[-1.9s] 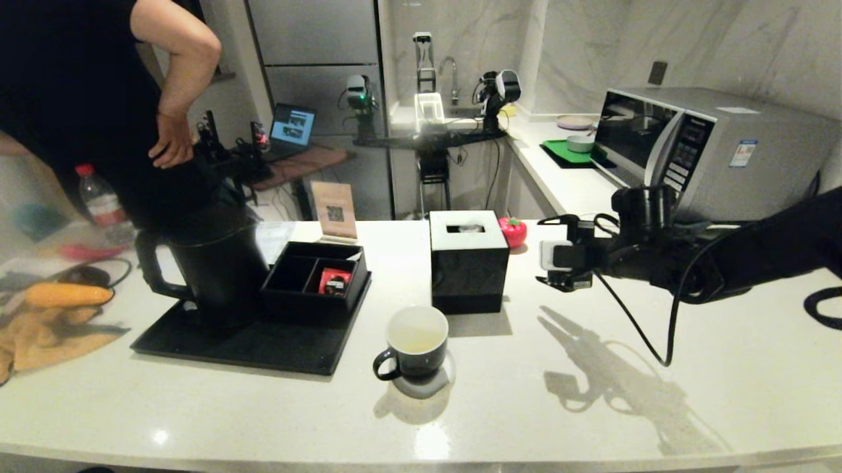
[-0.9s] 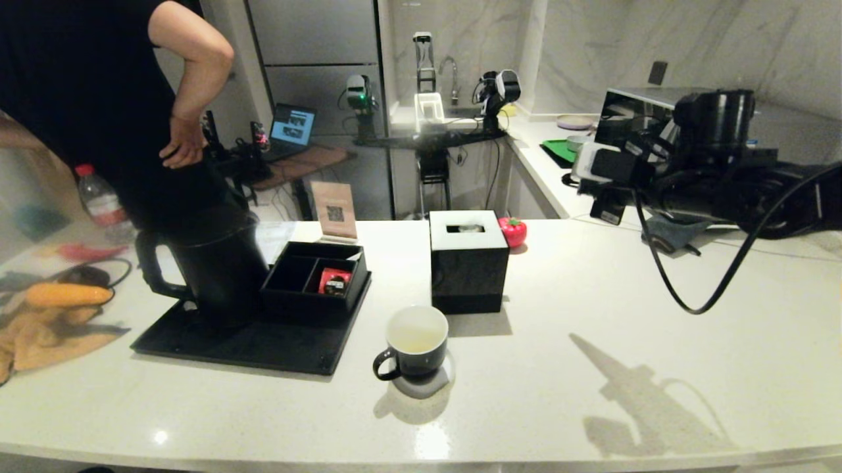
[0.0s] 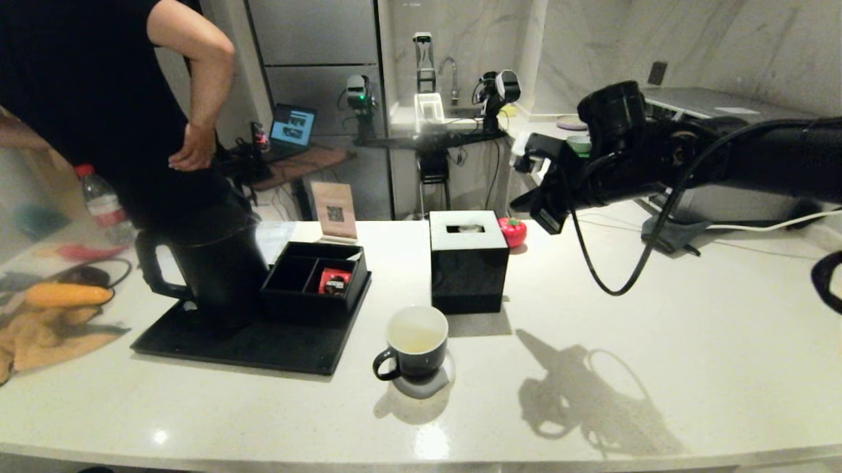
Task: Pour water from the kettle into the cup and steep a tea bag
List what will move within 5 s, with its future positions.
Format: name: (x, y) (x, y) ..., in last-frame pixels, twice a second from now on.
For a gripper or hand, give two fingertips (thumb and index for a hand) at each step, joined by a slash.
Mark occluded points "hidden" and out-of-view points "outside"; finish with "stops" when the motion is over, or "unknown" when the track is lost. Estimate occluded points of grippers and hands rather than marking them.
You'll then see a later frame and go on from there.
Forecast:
human hand on the right: (170, 160)/(175, 168) (264, 130)/(272, 134) (262, 137)/(268, 142) (265, 138)/(272, 143) (267, 139)/(275, 143) (267, 139)/(275, 143) (268, 140)/(276, 145) (268, 140)/(275, 145) (262, 129)/(267, 130) (265, 109)/(270, 105) (283, 87)/(291, 83)
robot's right gripper: (512, 194)/(512, 193) (483, 204)/(484, 203) (474, 196)/(474, 195) (475, 204)/(476, 204) (478, 210)/(479, 209) (476, 208)/(477, 207) (467, 212)/(468, 211) (467, 214)/(468, 213) (468, 206)/(469, 205) (466, 206)/(467, 205) (465, 215)/(466, 214)

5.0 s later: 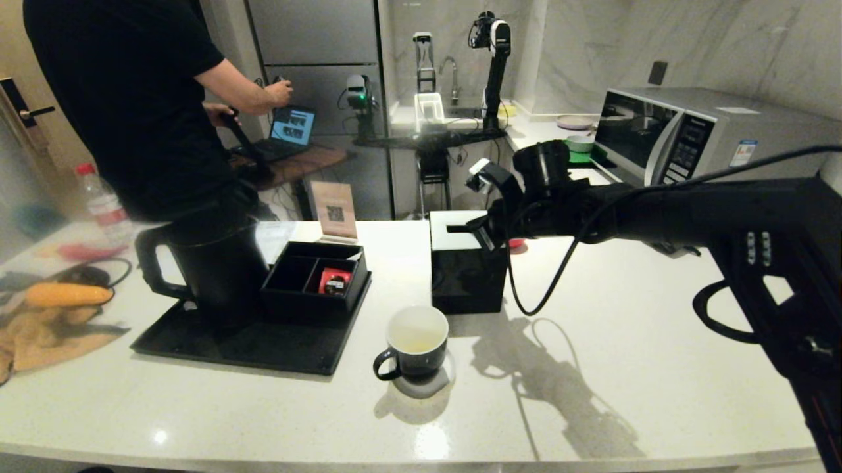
human hand on the right: (283, 87)/(291, 83) (298, 82)/(303, 73) (318, 94)/(324, 86) (328, 103)/(335, 97) (332, 108)/(340, 103) (334, 110)/(342, 105) (333, 108)/(341, 103) (327, 102)/(333, 98) (320, 96)/(326, 93) (316, 92)/(321, 89) outside
robot's right gripper: (465, 215)/(466, 214) (465, 212)/(466, 211) (470, 193)/(471, 193) (493, 152)/(494, 151) (543, 134)/(544, 134) (632, 165)/(633, 165) (739, 210)/(741, 210) outside outside outside outside

